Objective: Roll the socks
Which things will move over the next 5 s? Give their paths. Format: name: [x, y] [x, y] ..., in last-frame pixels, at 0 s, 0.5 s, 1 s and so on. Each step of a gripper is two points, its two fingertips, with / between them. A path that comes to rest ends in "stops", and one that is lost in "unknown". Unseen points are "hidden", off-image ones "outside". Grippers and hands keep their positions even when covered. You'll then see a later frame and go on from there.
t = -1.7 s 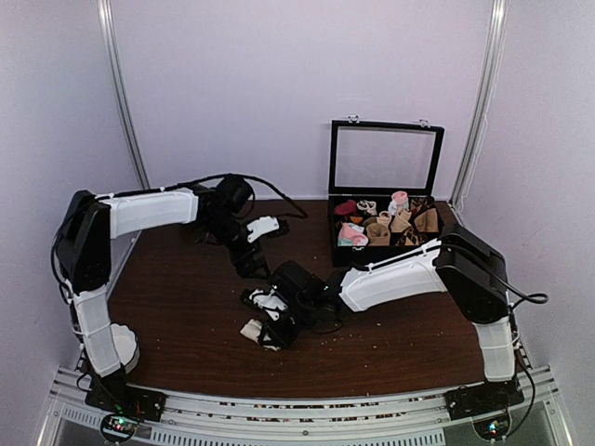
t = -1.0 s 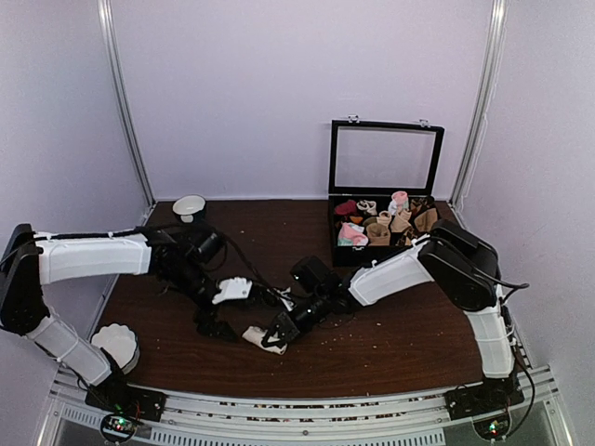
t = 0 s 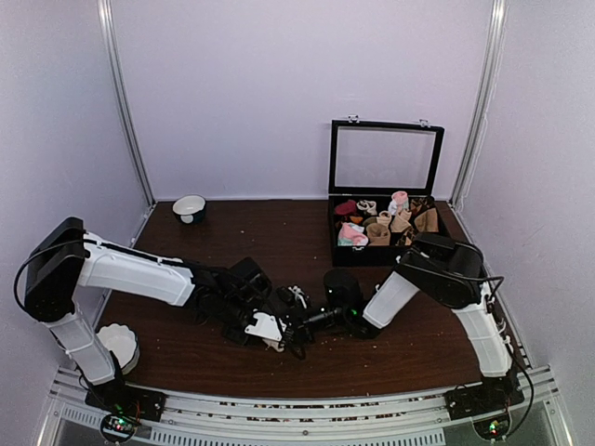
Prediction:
cream sock with brown toe: [270, 340] [265, 286] [262, 256] [256, 259] [250, 260] [252, 258] [250, 253] [250, 242] [252, 237] [250, 250] [247, 256]
robot's left gripper: [262, 326]/[259, 332] [261, 267]/[260, 270] [256, 264]/[256, 266] [256, 265]/[255, 266] [248, 272]/[246, 274] [249, 269]/[247, 271] [254, 264]/[241, 274] [249, 247]/[246, 274] [250, 241]/[250, 244] [255, 277]/[253, 280] [264, 276]/[238, 302]
robot's right gripper: [265, 335]/[267, 338] [277, 279]/[301, 278] [323, 228]/[361, 215] [265, 268]/[283, 238] [248, 261]/[261, 241] [252, 259]/[272, 238] [254, 257]/[254, 257] [255, 243]/[255, 242] [244, 244]/[253, 244] [250, 257]/[264, 245] [247, 253]/[247, 253]

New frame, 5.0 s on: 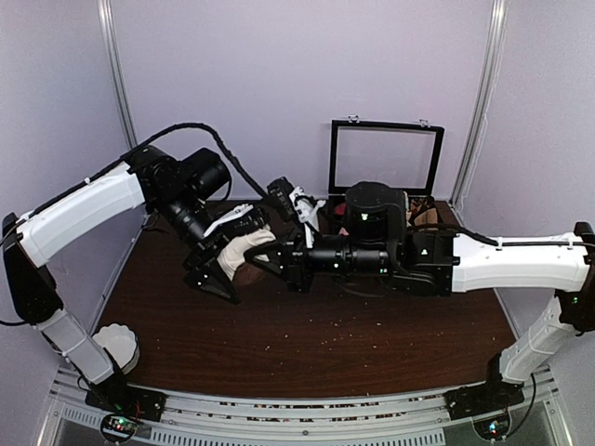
cream sock with brown toe: [246, 256] [249, 243] [251, 231] [253, 227] [254, 242] [326, 220] [377, 200] hidden hidden hidden [430, 232]
robot's left gripper: [265, 273]/[239, 303] [247, 214]/[249, 257] [249, 218]/[252, 249] [252, 236]/[252, 240] [258, 272]/[256, 275] [257, 248]/[246, 281] [204, 235]/[212, 263] [167, 218]/[184, 236] [163, 214]/[181, 232] [161, 211]/[179, 230] [141, 206]/[163, 224]
robot's right gripper: [247, 252]/[248, 252] [255, 231]/[256, 231] [247, 231]/[248, 231] [238, 236]/[254, 233] [242, 244]/[250, 236] [276, 230]/[278, 228] [420, 204]/[423, 204] [436, 215]/[439, 215] [437, 225]/[440, 225] [430, 234]/[446, 234] [439, 212]/[471, 215]

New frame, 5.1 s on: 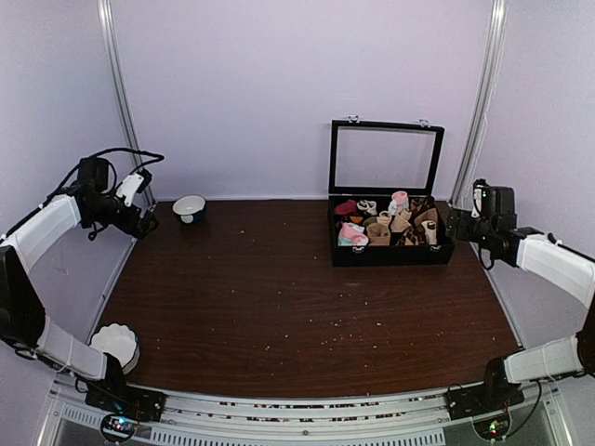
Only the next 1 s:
robot's left gripper: [133, 210]/[158, 225] [143, 228]/[169, 237] [138, 230]/[165, 236]
robot's right gripper: [449, 218]/[481, 223] [472, 247]/[504, 258] [464, 235]/[496, 245]

